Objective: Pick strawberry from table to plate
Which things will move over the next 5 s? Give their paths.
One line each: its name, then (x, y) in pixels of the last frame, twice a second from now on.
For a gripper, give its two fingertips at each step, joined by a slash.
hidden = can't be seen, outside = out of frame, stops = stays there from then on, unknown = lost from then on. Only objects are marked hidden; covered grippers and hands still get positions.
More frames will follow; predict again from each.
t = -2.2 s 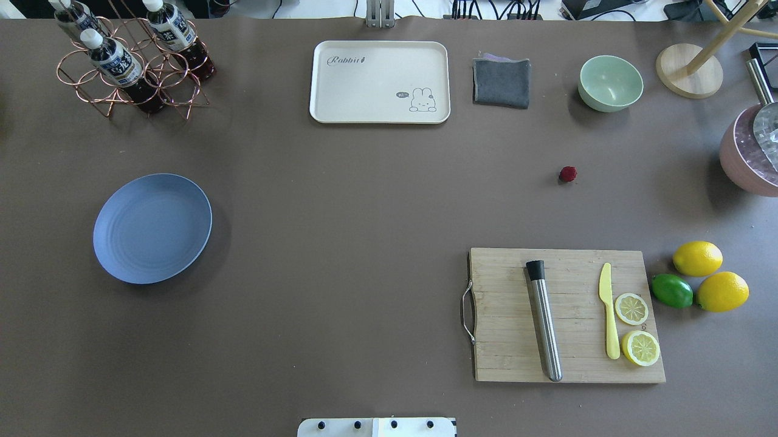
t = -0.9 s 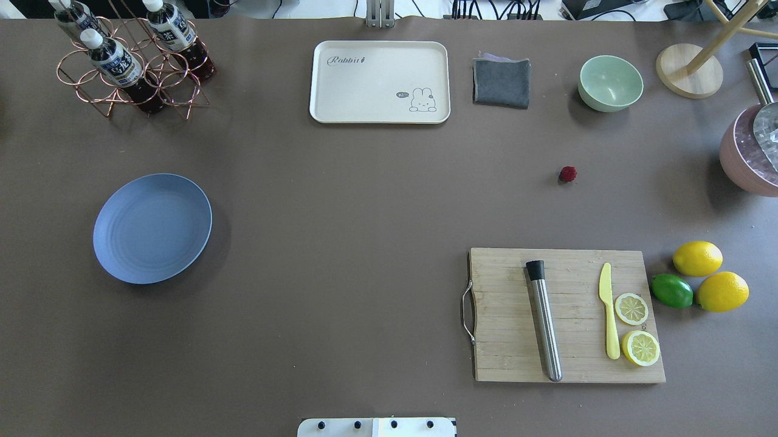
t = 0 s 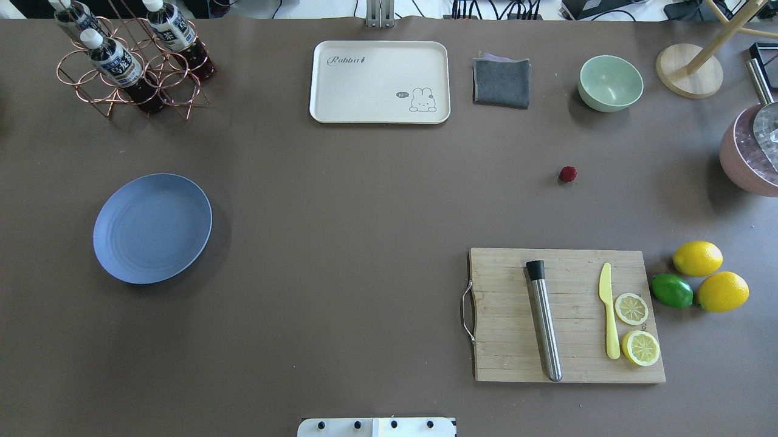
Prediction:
robot's left gripper: outside outside outside outside outside outside outside outside outside outside/(9, 129) (31, 157)/(71, 160)
robot's right gripper: outside outside outside outside outside outside outside outside outside (745, 114)/outside (694, 124)/(738, 130)

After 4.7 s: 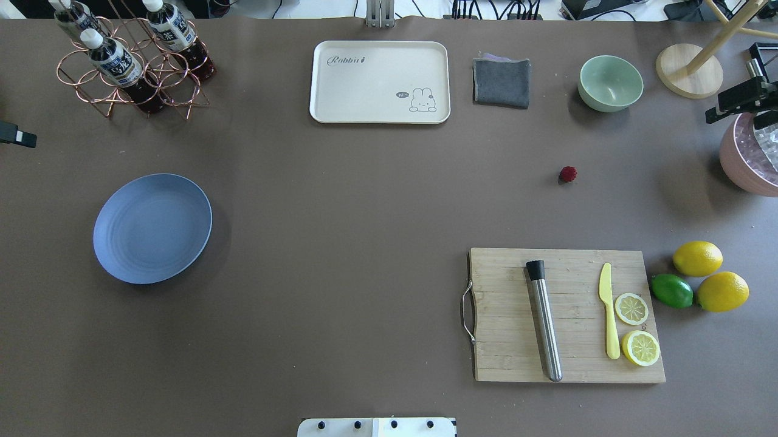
blue plate: (153, 228) (153, 228) (153, 228) (159, 229) (164, 229) (170, 229) (183, 228) (236, 179) (312, 175) (341, 201) (367, 229)
robot's left gripper: outside/(35, 142) (65, 176)/(104, 180) (86, 198)/(122, 203) (96, 206)/(128, 212) (105, 210)/(129, 215) (123, 213)/(124, 213) (137, 211)/(138, 212) (181, 169)/(182, 169) (254, 169)/(255, 169) (310, 210)/(311, 210) (330, 245)/(331, 245)
robot's right gripper: (709, 119)/(754, 125) (690, 127)/(734, 132) (688, 127)/(732, 134) (686, 127)/(731, 134) (686, 126)/(731, 134) (686, 127)/(731, 134) (684, 123)/(730, 130) (666, 116)/(711, 123) (605, 116)/(649, 124) (572, 142)/(616, 146) (561, 167)/(604, 169)

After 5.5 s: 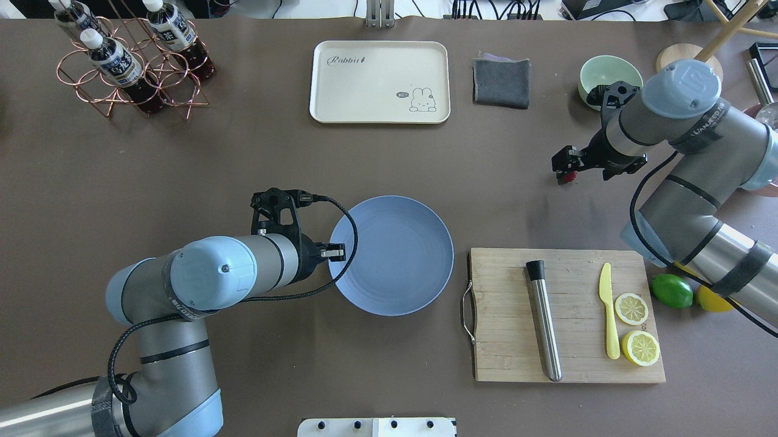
red strawberry: (568, 175) (568, 175) (568, 175) (568, 175) (568, 170) (567, 160) (547, 149) (479, 177) (419, 216) hidden hidden
robot's left gripper: (331, 249)/(332, 249) (329, 249)/(330, 249) (329, 249)/(330, 249) (328, 249)/(329, 249) (326, 248)/(330, 248) (309, 243)/(342, 242) (266, 195)/(311, 199) (195, 144)/(239, 160) (111, 102)/(158, 119) (34, 113)/(83, 128) outside
robot's right gripper: (558, 175)/(601, 176) (552, 173)/(595, 174) (550, 172)/(590, 172) (551, 170)/(581, 171) (558, 167)/(572, 168) (557, 157)/(571, 157) (537, 145)/(551, 145) (473, 165)/(489, 165) (407, 212)/(424, 212) (382, 241)/(398, 240) (377, 252)/(392, 250)

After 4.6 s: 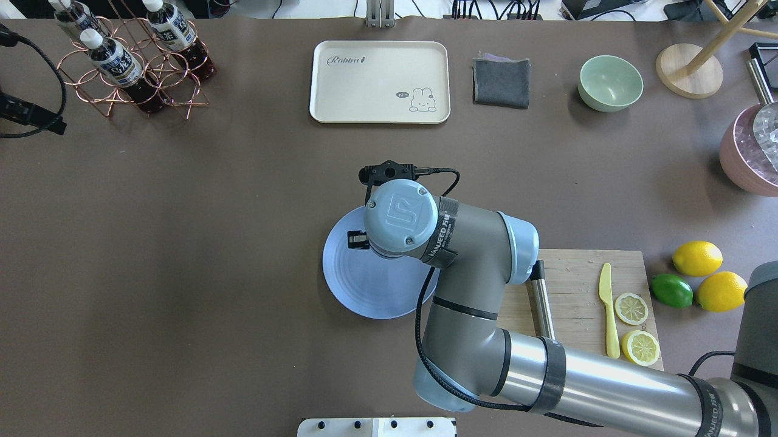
robot's left gripper: (15, 112)/(64, 128) outside outside outside outside outside outside outside outside outside outside
robot's right gripper: (379, 244)/(395, 243) (378, 253)/(393, 251) (376, 260)/(392, 259) (369, 256)/(396, 253) (370, 230)/(418, 229) (473, 178)/(524, 177) (635, 142)/(685, 136) outside outside outside outside

